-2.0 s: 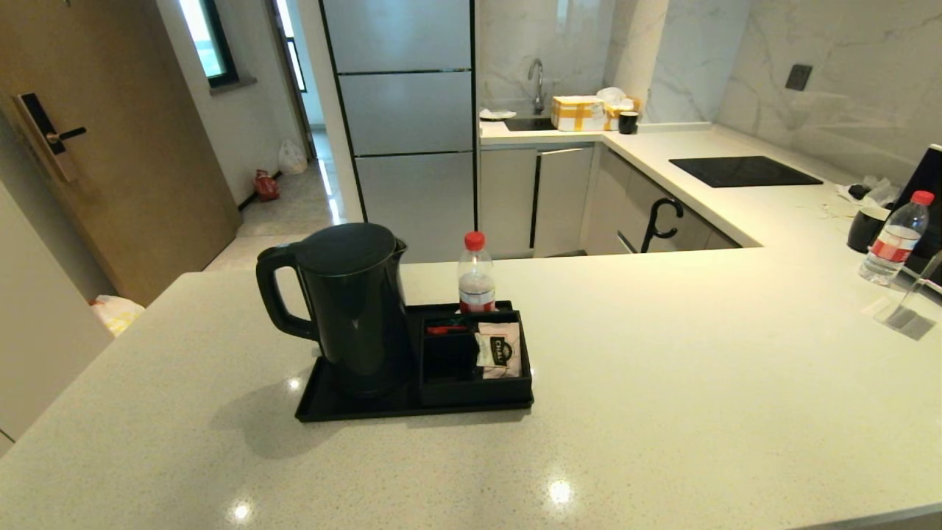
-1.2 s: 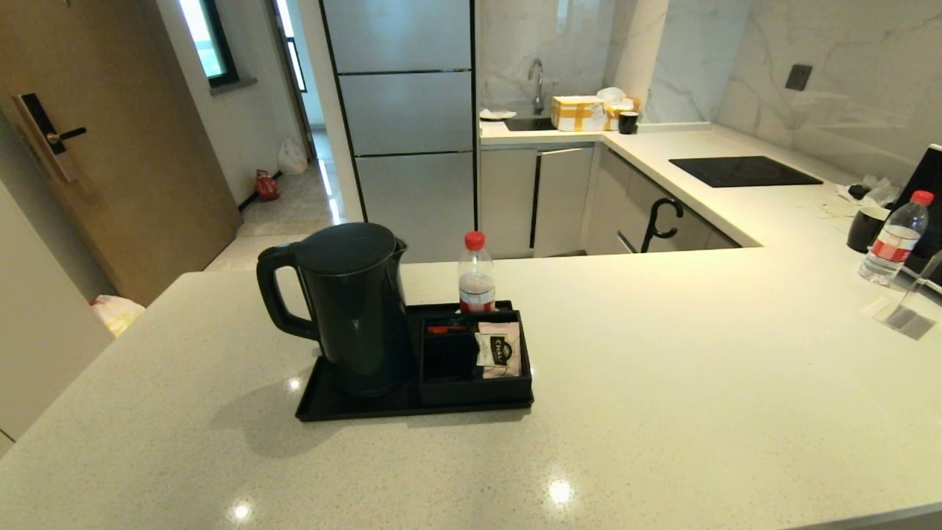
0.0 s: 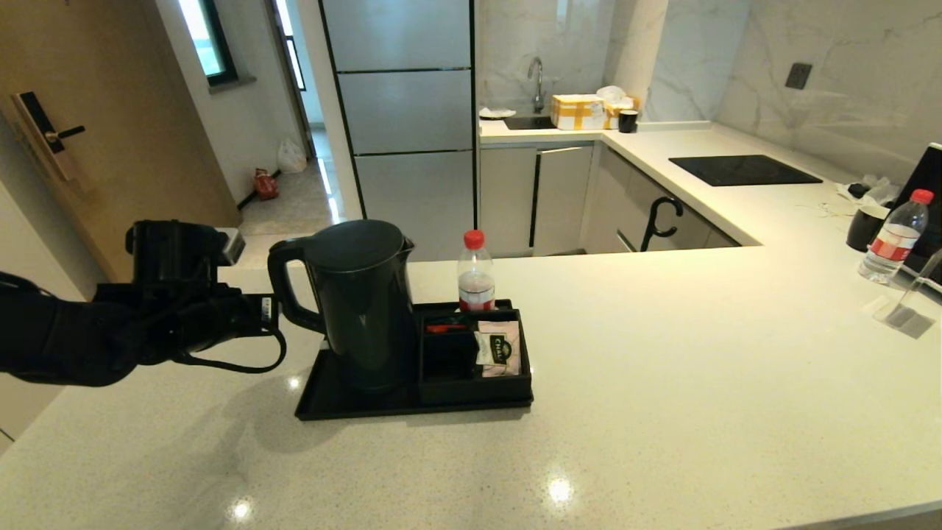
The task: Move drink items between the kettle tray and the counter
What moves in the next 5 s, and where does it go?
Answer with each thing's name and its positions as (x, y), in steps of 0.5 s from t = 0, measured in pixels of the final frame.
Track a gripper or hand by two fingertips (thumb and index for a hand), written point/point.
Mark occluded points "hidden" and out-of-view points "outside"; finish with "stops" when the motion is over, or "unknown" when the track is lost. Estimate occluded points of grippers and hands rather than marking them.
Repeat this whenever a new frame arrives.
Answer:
black electric kettle: (352, 305) (352, 305) (352, 305) (352, 305) (352, 305) (350, 301) (339, 287) (319, 265) (238, 293) (215, 318) (215, 317)
robot's left gripper: (247, 299)/(280, 299) (231, 306)/(289, 305) (233, 287)/(299, 285) (246, 270)/(312, 268) (264, 269)/(308, 268) (280, 266)/(295, 265) (280, 245)/(296, 244) (247, 233)/(264, 230) (149, 267)/(169, 262) (121, 305)/(142, 298) (122, 320)/(141, 314)

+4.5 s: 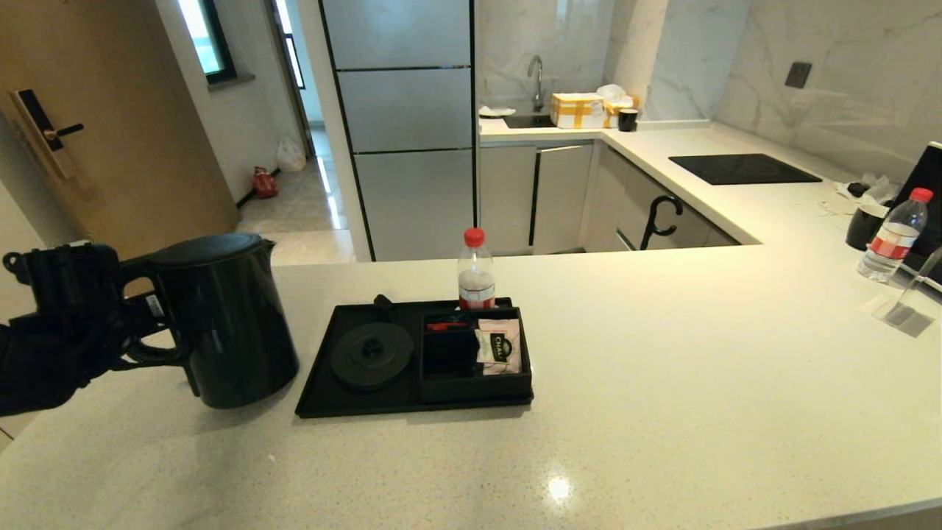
robot's left gripper: (122, 303)/(143, 296) (122, 319)/(141, 313) (110, 335)/(157, 319) (87, 350)/(160, 325) (73, 347)/(159, 320) (83, 343)/(176, 317) (59, 339)/(165, 315) (20, 339)/(52, 336) outside outside outside

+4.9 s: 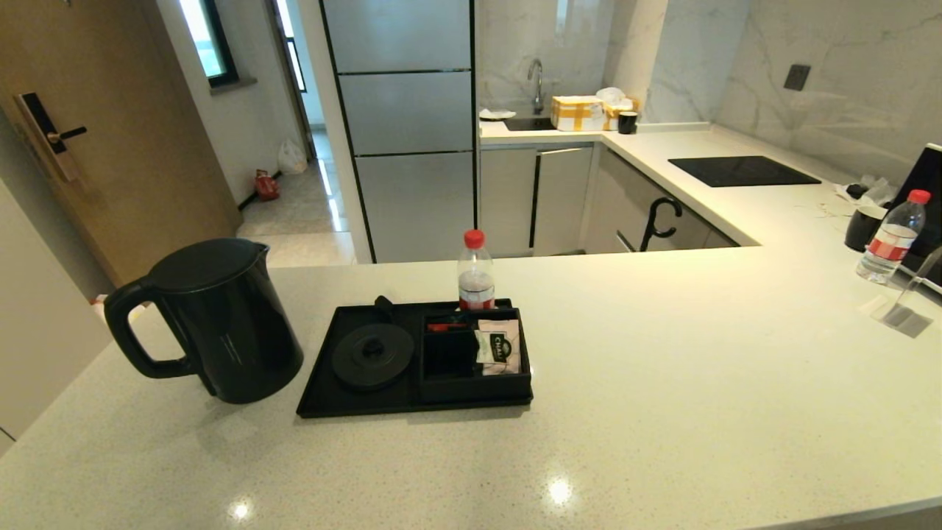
robot's right gripper: outside outside outside outside outside outside outside (905, 443)/(906, 443) (698, 366)/(699, 366) (617, 347)/(618, 347) (564, 358)/(566, 358)

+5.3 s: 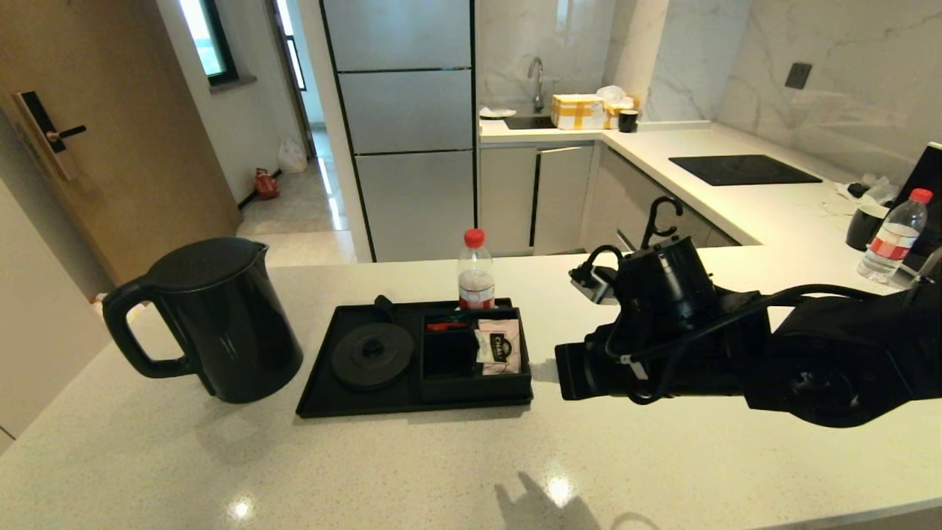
robot's right gripper: (534, 367)/(547, 365) (461, 370)/(505, 359) (451, 365)/(507, 352) (453, 341)/(514, 331) (451, 328)/(514, 322) (448, 335)/(511, 329) (449, 330)/(511, 326) (455, 328)/(503, 326) (479, 328)/(481, 328) (481, 325)/(483, 325) (483, 325)/(488, 325)

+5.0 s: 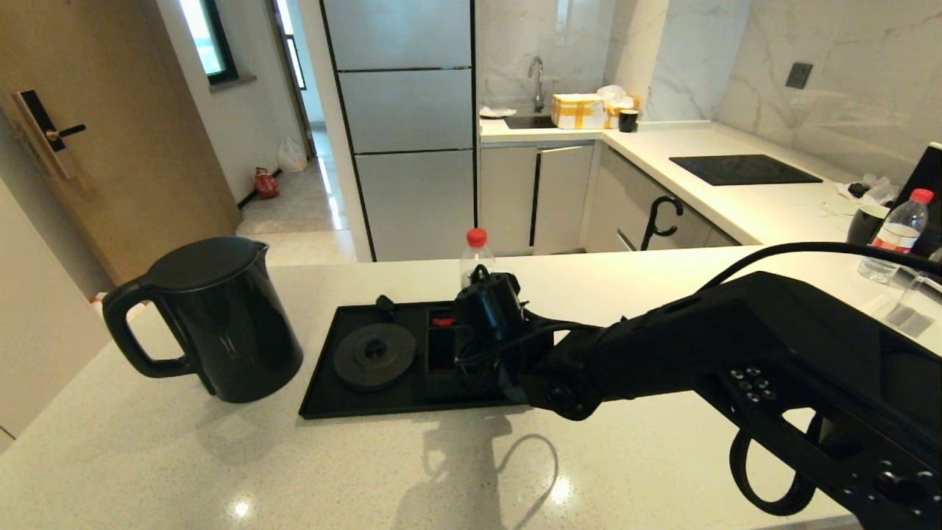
pink tea packet: hidden hidden hidden hidden hidden hidden hidden (645, 317) (642, 330) (635, 341) (628, 355)
robot's right gripper: (483, 325)/(488, 325) (465, 325)/(505, 324) (466, 324)/(505, 323) (483, 320)/(485, 320) (491, 305)/(493, 305) (530, 266)/(532, 266) (618, 264)/(620, 265) (650, 293)/(652, 293) (651, 309)/(657, 310) (635, 303)/(676, 310) (628, 323)/(685, 335)

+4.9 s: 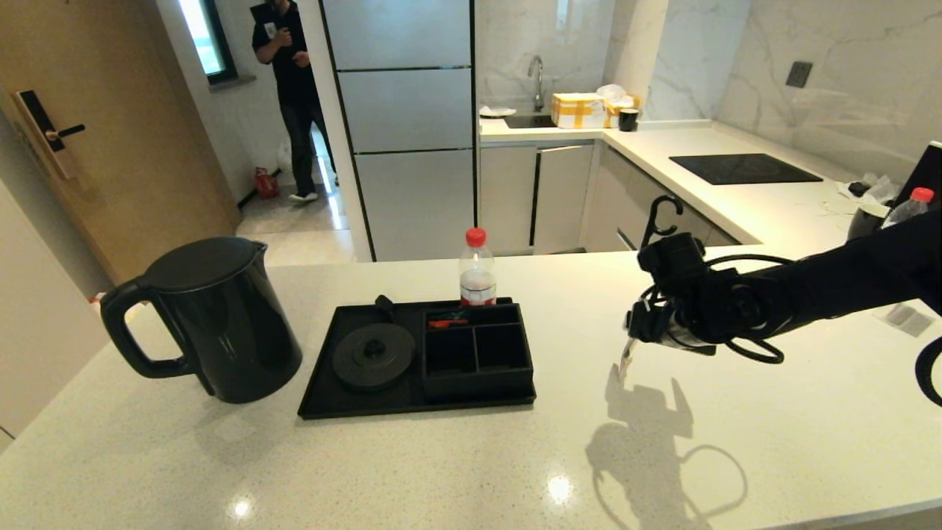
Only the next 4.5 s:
black electric kettle: (215, 319) (215, 319) (215, 319) (216, 319) (234, 315) stops
pink tea packet: (629, 353) (626, 366) (626, 368) (627, 368) (639, 370) stops
hand on the left: (286, 29)/(290, 37) (259, 31)/(262, 39) (215, 33)/(217, 42) (149, 31)/(155, 41) (113, 44)/(118, 56) outside outside outside outside outside
hand on the right: (294, 57)/(297, 63) (307, 95)/(311, 99) (246, 96)/(251, 102) (243, 143)/(251, 148) (203, 194)/(210, 203) (126, 241)/(139, 249) (4, 324)/(19, 324) outside outside outside
robot's right gripper: (629, 321)/(685, 332) (624, 322)/(686, 337) (648, 286)/(719, 306) (834, 253)/(867, 263) outside outside outside outside outside outside

